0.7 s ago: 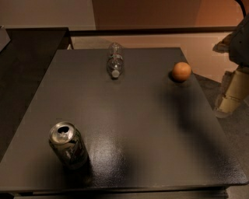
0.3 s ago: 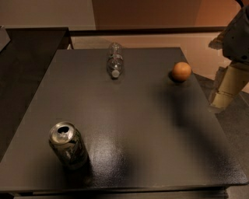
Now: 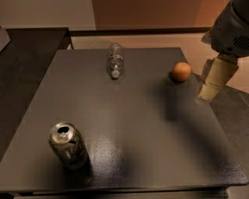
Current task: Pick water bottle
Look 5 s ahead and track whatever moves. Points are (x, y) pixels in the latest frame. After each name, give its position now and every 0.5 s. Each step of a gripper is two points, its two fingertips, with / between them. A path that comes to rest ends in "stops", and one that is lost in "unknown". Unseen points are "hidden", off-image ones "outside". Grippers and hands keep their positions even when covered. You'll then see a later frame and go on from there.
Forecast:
robot gripper: (201, 102)/(203, 40) (176, 90)/(190, 38) (156, 80)/(178, 39) (139, 71)/(168, 41) (124, 62)/(160, 45) (112, 58)/(154, 43) (108, 58)/(152, 43) (108, 60)/(152, 44) (103, 59)/(149, 45) (98, 57)/(144, 46) (96, 54)/(142, 49)

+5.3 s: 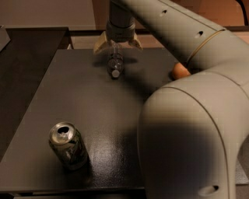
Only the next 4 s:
clear plastic water bottle: (116, 61) (116, 61) (116, 61) (118, 61) (118, 60) (118, 58) (118, 57) (119, 52) (122, 45)
robot gripper: (95, 53)/(142, 50) (96, 56)/(141, 53) (101, 59)/(137, 56) (107, 63)/(131, 61) (109, 62)/(128, 60) (108, 60)/(127, 57) (108, 57)/(126, 54) (107, 53)/(127, 48) (108, 46)/(128, 41)

